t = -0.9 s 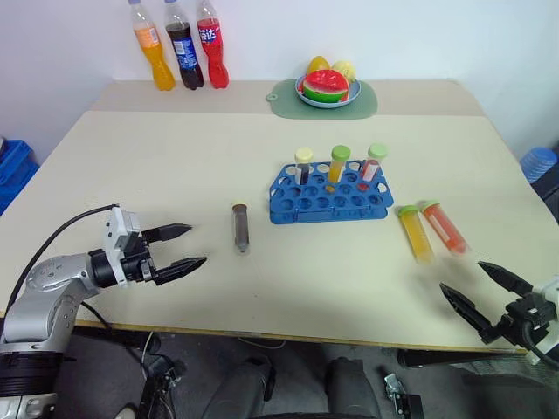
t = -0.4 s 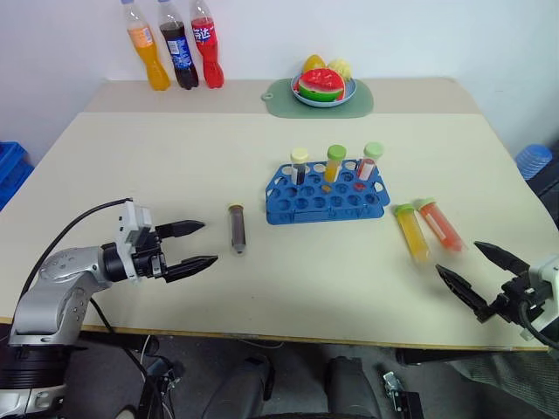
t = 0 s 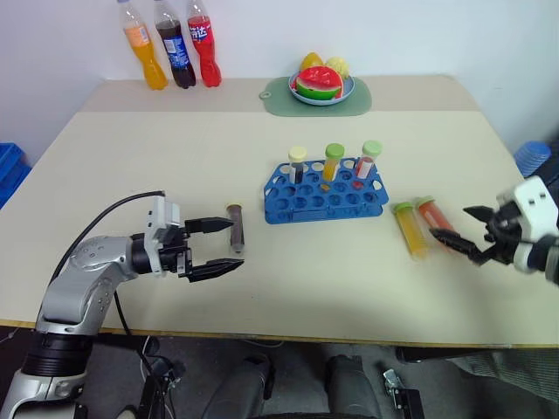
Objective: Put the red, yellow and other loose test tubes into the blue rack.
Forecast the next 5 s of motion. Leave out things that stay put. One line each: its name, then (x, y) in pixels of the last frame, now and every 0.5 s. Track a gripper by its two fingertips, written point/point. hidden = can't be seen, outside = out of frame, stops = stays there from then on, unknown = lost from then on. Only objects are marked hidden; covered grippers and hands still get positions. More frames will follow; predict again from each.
red test tube with green cap: (438, 223) (438, 223) (445, 217) (418, 196) (359, 168) (355, 168) (360, 186) (363, 186) (363, 186) (366, 186) (358, 185)
yellow test tube with green cap: (411, 230) (411, 230) (405, 228) (404, 227) (404, 227) (394, 226) (397, 227) (400, 226) (399, 225) (417, 247) (344, 187)
dark test tube with cream cap: (236, 228) (233, 228) (230, 229) (229, 230) (230, 230) (223, 230) (224, 229) (227, 229) (227, 229) (228, 230) (223, 230)
left gripper: (234, 223)/(245, 261) (242, 238)/(251, 278) (239, 249)/(251, 289) (246, 216)/(264, 249) (262, 217)/(280, 249) (263, 217)/(280, 249) (266, 217)/(284, 249) (273, 224)/(289, 258) (270, 235)/(283, 273) (269, 240)/(279, 283) (265, 230)/(277, 271)
right gripper: (429, 230)/(463, 209) (421, 213)/(429, 209) (427, 215)/(438, 205) (399, 196)/(417, 181) (347, 161)/(369, 153) (343, 163)/(364, 156) (345, 182)/(371, 164) (396, 202)/(419, 192) (387, 214)/(403, 205) (397, 247)/(406, 233) (329, 178)/(348, 168)

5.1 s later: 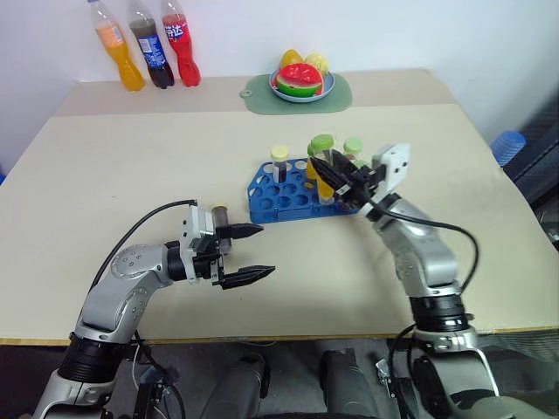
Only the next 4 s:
yellow test tube with green cap: (324, 169) (312, 171) (315, 184) (319, 187) (324, 189) (328, 189) (326, 188) (318, 188) (319, 189)
dark test tube with cream cap: (222, 230) (218, 231) (217, 231) (221, 231) (225, 230) (232, 219) (248, 176) (286, 176) (294, 181)
left gripper: (264, 228)/(276, 268) (259, 226)/(273, 264) (227, 206)/(252, 228) (225, 200)/(232, 209) (222, 204)/(236, 211) (229, 209)/(241, 208) (252, 170)/(259, 174) (292, 171)/(296, 175) (295, 174)/(303, 182)
right gripper: (310, 157)/(332, 149) (299, 160)/(319, 154) (300, 191)/(327, 168) (342, 251)/(359, 212) (351, 284)/(358, 236) (346, 279)/(356, 232) (336, 269)/(354, 228) (332, 258)/(359, 223) (331, 254)/(361, 219)

